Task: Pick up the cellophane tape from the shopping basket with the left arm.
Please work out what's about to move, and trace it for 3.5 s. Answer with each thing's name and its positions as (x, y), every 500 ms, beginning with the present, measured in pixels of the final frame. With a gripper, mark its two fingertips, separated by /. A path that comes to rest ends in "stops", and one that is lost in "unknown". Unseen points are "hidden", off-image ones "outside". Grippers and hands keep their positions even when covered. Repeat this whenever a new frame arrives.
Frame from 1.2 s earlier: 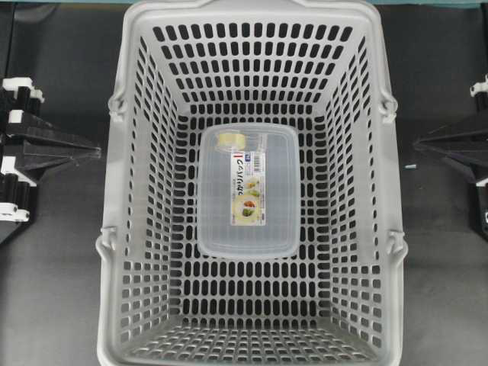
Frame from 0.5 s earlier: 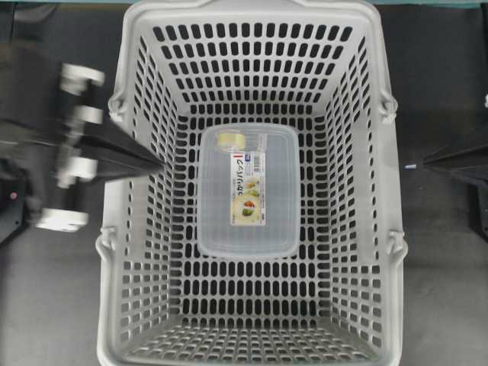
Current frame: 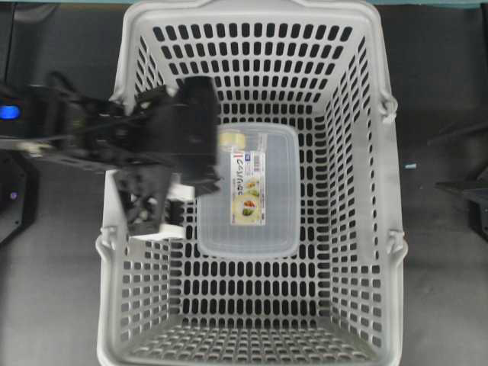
yellowish cellophane tape roll: (246, 208) (246, 208) (246, 208) (246, 208) (252, 194) (251, 174) stops
left gripper: (219, 177)/(219, 188) (242, 177)/(241, 205) (247, 183)/(245, 219) (245, 191)/(243, 222) (248, 179)/(246, 208) (248, 157)/(246, 191) stops
right gripper: (428, 142)/(435, 185) (436, 136)/(445, 187) (440, 136)/(448, 188) (441, 136)/(451, 188) stops

